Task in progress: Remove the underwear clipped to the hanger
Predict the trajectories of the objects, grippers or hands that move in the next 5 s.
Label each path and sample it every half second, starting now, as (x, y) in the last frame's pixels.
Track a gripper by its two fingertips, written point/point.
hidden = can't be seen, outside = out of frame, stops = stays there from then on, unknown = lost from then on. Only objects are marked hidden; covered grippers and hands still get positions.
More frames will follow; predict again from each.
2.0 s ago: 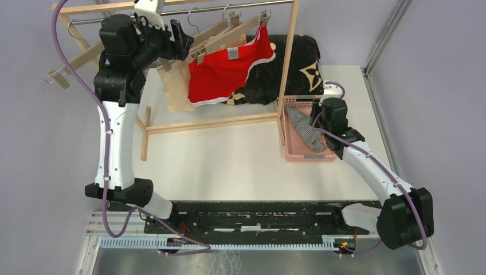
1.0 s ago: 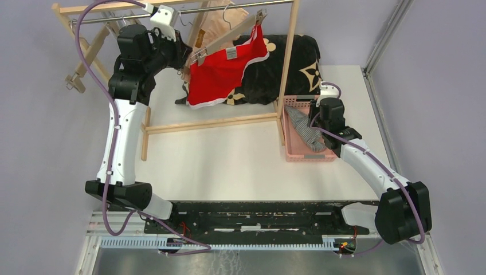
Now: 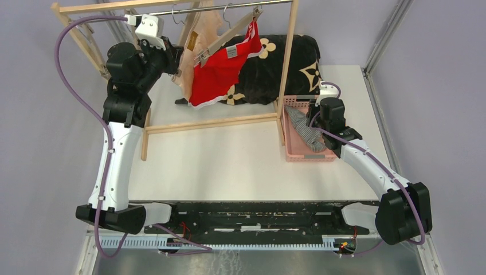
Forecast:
beige underwear: (197, 50) (193, 65) (188, 106) (200, 146) (218, 161) (229, 160) (235, 154) (236, 155) (233, 160) (227, 170) (219, 169)
red underwear: (222, 68) (225, 70) (225, 69) (231, 74) (232, 71) (231, 65) (236, 68) (232, 65) (233, 65) (231, 67) (229, 70)
wooden clip hanger: (186, 34) (181, 48) (181, 82) (190, 126) (207, 146) (221, 145) (226, 138) (227, 138) (227, 138) (228, 134) (231, 123)
robot's left gripper: (179, 46)/(181, 47) (175, 55)/(177, 55) (174, 103)/(175, 103) (181, 139)/(182, 139) (197, 160)/(198, 161) (205, 159)/(206, 160) (209, 147)/(210, 148) (211, 149)/(211, 150) (211, 150)/(211, 151) (211, 151)/(212, 152) (213, 139)/(214, 140)
robot's right gripper: (308, 114)/(314, 114) (308, 114)/(313, 114) (304, 115)/(310, 115) (293, 116)/(298, 115) (278, 100)/(283, 97) (265, 95)/(266, 90) (263, 105)/(260, 99) (252, 118)/(251, 111) (251, 118)/(250, 112) (251, 117)/(250, 113) (251, 118)/(251, 107)

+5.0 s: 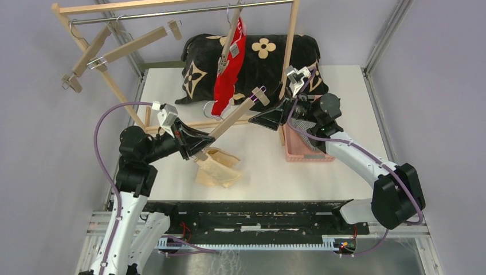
beige underwear: (218, 169) (222, 169) (225, 169) (227, 169) (230, 171) (233, 170) (235, 166) (239, 166) (239, 166) (241, 170) (242, 172)
wooden clip hanger: (231, 122) (235, 119) (238, 115) (237, 111) (242, 114) (244, 112) (247, 110) (247, 110) (249, 108) stops
robot's left gripper: (214, 137)/(215, 138) (223, 131)/(224, 132) (225, 131)/(226, 132) (223, 128)/(223, 129) (230, 132)/(230, 133) (232, 131)/(233, 132) (223, 129)/(230, 140) (221, 128)/(231, 137) (228, 135)/(232, 140) (222, 129)/(230, 140) (230, 127)/(233, 130)
robot's right gripper: (250, 118)/(249, 107) (240, 117)/(239, 106) (239, 110)/(238, 102) (243, 114)/(244, 102) (242, 110)/(244, 98) (241, 103)/(241, 103) (244, 102)/(244, 101) stops

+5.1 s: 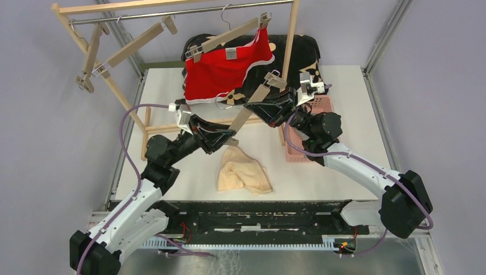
beige underwear: (242, 172) (242, 172) (242, 172) (242, 172) (240, 171) (238, 169) (237, 164) (249, 138) (270, 119) (290, 119) (297, 121)
wooden clip hanger: (250, 106) (250, 109) (246, 116) (233, 108) (210, 113) (184, 123) (161, 126) (162, 91) (166, 63) (175, 52) (180, 42)
robot's left gripper: (233, 127)/(235, 131) (238, 134)/(238, 134) (231, 140)/(231, 140) (226, 137)/(226, 137) (196, 130)/(196, 130) (169, 155)/(169, 155) (163, 151)/(163, 151) (172, 124)/(172, 124) (162, 89)/(162, 89) (172, 77)/(172, 77) (175, 67)/(175, 67)
robot's right gripper: (246, 101)/(246, 101) (245, 104)/(245, 103) (242, 109)/(242, 109) (241, 115)/(243, 101) (239, 143)/(249, 129) (242, 177)/(254, 163) (241, 172)/(247, 167) (249, 151)/(249, 151) (290, 108)/(290, 108) (306, 104)/(306, 104) (316, 114)/(316, 114)

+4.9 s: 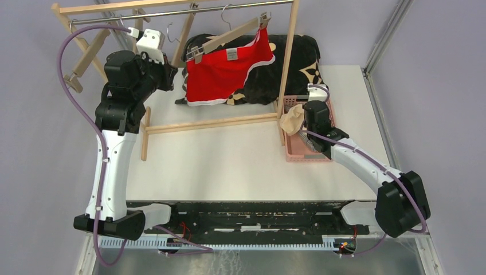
beige underwear: (296, 121) (303, 123) (306, 124) (308, 124) (308, 126) stops
wooden clip hanger: (181, 43) (173, 36) (170, 35) (168, 39) (167, 44) stops
robot's left gripper: (175, 68)/(175, 68) (170, 54)/(170, 54) (166, 55)/(166, 55) (158, 53)/(166, 54) (144, 54)/(157, 55) (134, 57)/(149, 59) (169, 46)/(180, 51) (203, 27)/(214, 31) (209, 31)/(220, 35) (213, 40)/(219, 42) (213, 43)/(218, 45)
robot's right gripper: (315, 113)/(315, 113) (324, 119)/(324, 119) (330, 120)/(330, 120) (327, 120)/(336, 122) (319, 118)/(332, 121) (311, 116)/(324, 118) (307, 114)/(319, 115) stops

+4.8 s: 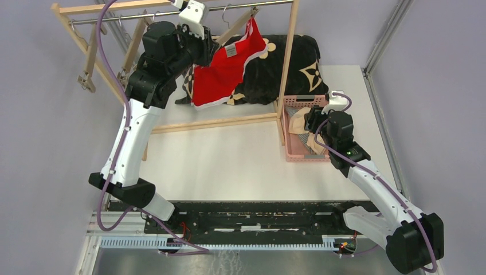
red underwear: (225, 66) (228, 59) (227, 58) (225, 56) (221, 62) (219, 112) (221, 151) (233, 161) (240, 159) stops
wooden clip hanger: (229, 33) (226, 28) (226, 30) (223, 30) (217, 37) (218, 89) (223, 128) (233, 139) (238, 139) stops
robot's left gripper: (213, 42)/(218, 44) (217, 45)/(217, 45) (218, 44)/(218, 44) (216, 41)/(216, 42) (209, 54)/(209, 54) (206, 101)/(206, 102) (211, 140)/(211, 140) (219, 152)/(219, 152) stops
robot's right gripper: (306, 114)/(318, 114) (307, 114)/(319, 114) (306, 114)/(318, 114) (305, 115)/(316, 114) (303, 116)/(315, 115) (299, 117)/(312, 116) (271, 109)/(281, 104) (267, 125)/(267, 110) (268, 128)/(266, 113) (269, 126)/(266, 110) (267, 120)/(264, 104)

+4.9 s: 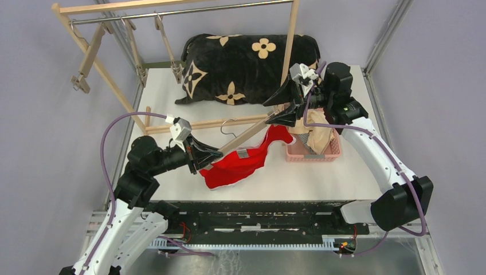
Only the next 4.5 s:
red underwear: (243, 160) (240, 159) (216, 179) (228, 180) (232, 178) (240, 174) (243, 171) (237, 169) (239, 168) (241, 168)
wooden clip hanger: (241, 138) (241, 136) (241, 136) (240, 125) (243, 114) (247, 105) (249, 102) (245, 103) (250, 105) (251, 105)
robot's left gripper: (223, 152)/(223, 152) (222, 151)/(222, 151) (223, 149)/(223, 149) (224, 140)/(224, 140) (227, 133)/(227, 133) (234, 128)/(234, 128) (237, 126)/(237, 126) (226, 129)/(226, 129) (236, 129)/(236, 129) (237, 128)/(237, 128)
robot's right gripper: (267, 121)/(264, 105) (267, 118)/(264, 104) (267, 113)/(266, 109) (265, 115)/(266, 103) (266, 101)/(266, 92) (262, 101)/(261, 91) (260, 99)/(259, 89) (258, 104)/(257, 89) (254, 108)/(252, 92) (251, 98)/(251, 96)

